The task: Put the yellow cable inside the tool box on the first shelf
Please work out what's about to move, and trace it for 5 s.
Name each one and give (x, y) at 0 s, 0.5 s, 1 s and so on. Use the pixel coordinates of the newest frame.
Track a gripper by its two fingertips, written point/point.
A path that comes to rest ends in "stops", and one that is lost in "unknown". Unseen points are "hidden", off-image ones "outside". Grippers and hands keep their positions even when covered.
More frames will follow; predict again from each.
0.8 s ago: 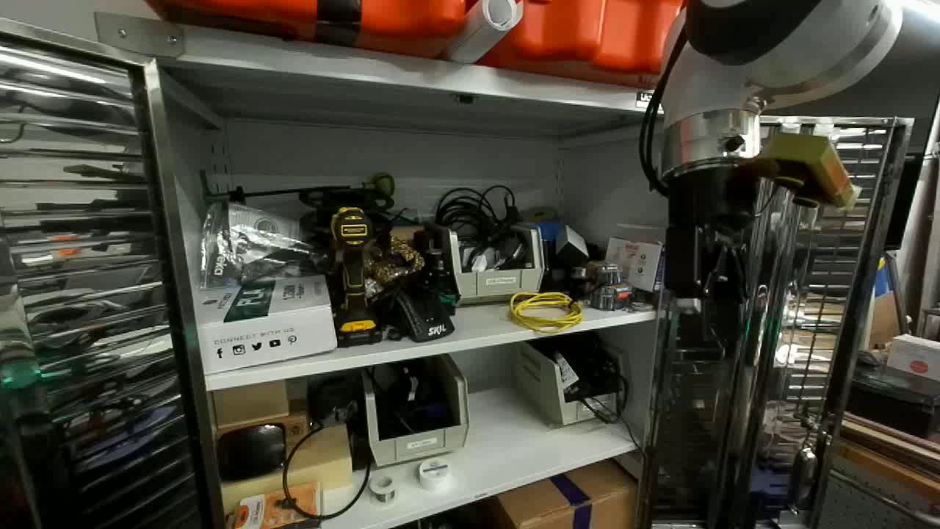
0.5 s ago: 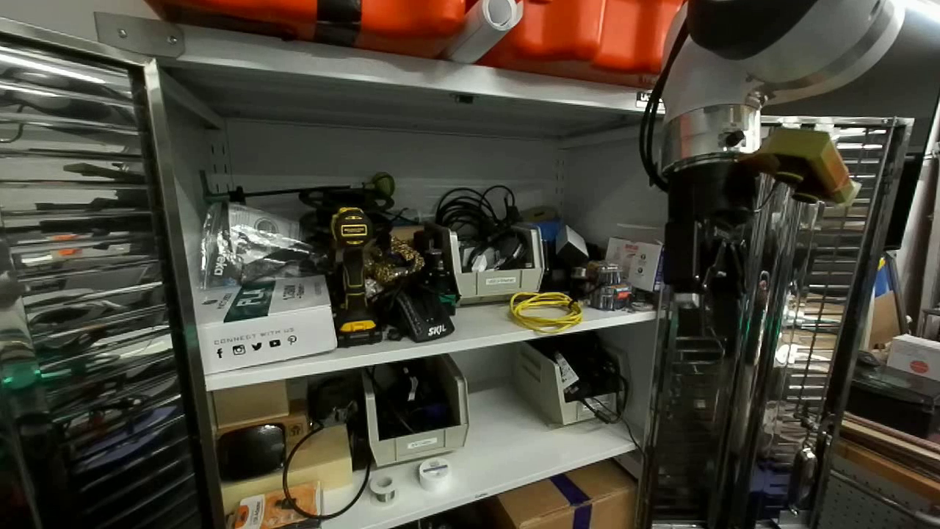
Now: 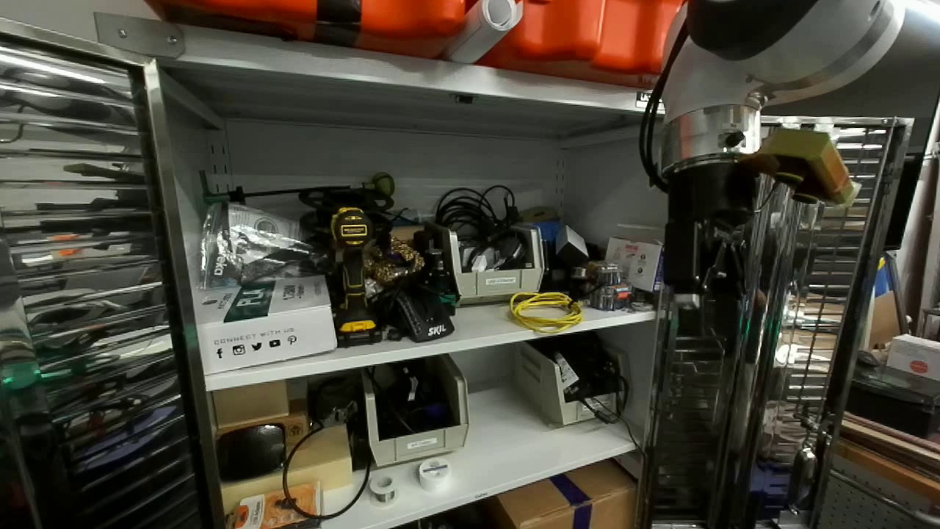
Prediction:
coiled yellow cable: (545, 310) (545, 310) (545, 310) (545, 310) (545, 310) (545, 310) (551, 309) (561, 312) (565, 323) (560, 330) (539, 285)
gripper: (725, 335)/(693, 336) (702, 362)/(673, 374) (631, 355)/(608, 378) (590, 316)/(576, 339) (568, 304)/(564, 328) (556, 320)/(559, 341) (560, 322)/(562, 329) (567, 327)/(567, 330) (564, 337)/(564, 340) (552, 343)/(550, 347) (521, 292)/(518, 294)

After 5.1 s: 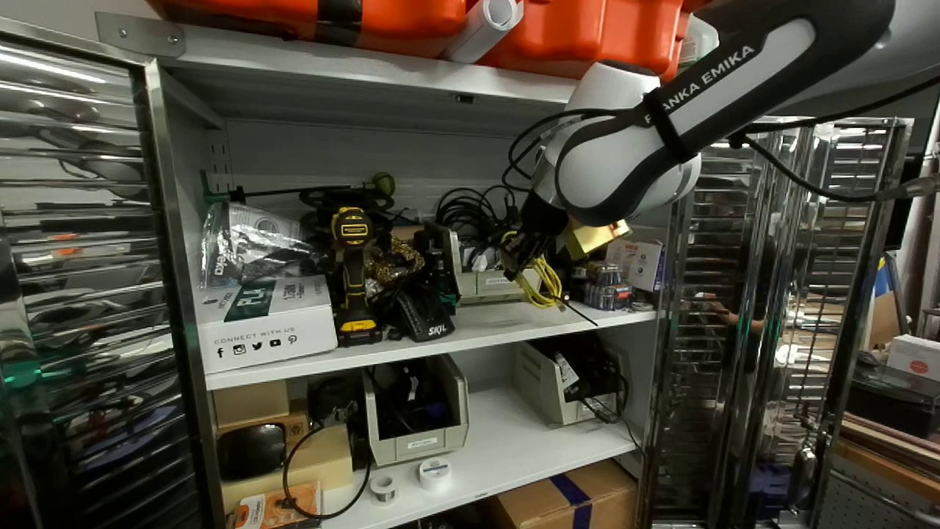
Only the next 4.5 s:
coiled yellow cable: (533, 272) (507, 237) (495, 206) (492, 218) (490, 234) (487, 243) stops
gripper: (513, 276)/(509, 278) (489, 238)/(485, 240) (476, 199)/(472, 200) (468, 203)/(464, 204) (471, 217)/(467, 219) (489, 223)/(467, 230) (500, 203)/(464, 211) (485, 204)/(449, 211) (471, 222)/(432, 227) (533, 253)/(490, 259)

